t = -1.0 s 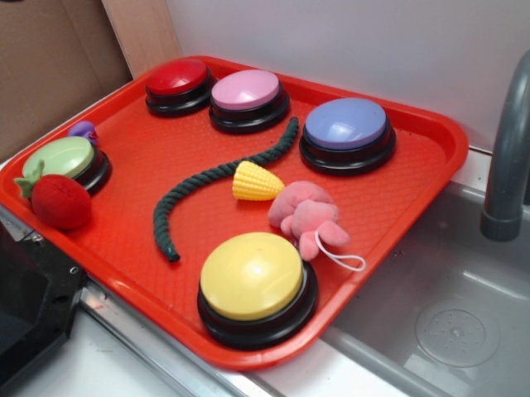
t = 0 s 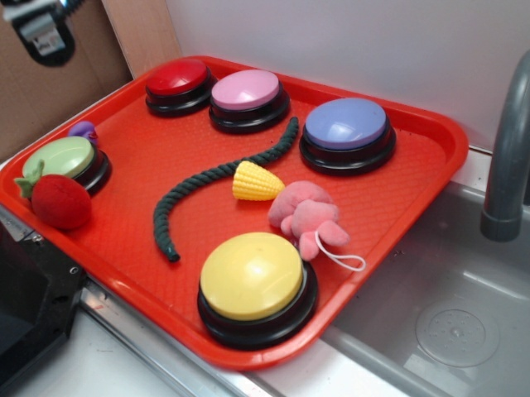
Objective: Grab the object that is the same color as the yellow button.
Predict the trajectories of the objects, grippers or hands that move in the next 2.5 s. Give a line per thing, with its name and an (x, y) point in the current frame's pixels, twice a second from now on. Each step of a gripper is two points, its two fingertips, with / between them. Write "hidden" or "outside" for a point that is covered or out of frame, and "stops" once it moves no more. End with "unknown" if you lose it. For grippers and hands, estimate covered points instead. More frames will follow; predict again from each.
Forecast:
yellow toy corn: (256, 182) (256, 182) (256, 182) (256, 182) (255, 184) (241, 179)
robot's right gripper: (68, 13)/(76, 46) (177, 59)/(163, 102) (247, 113)/(232, 160) (283, 165)/(265, 212) (282, 178)/(269, 219) (272, 181)/(262, 212)

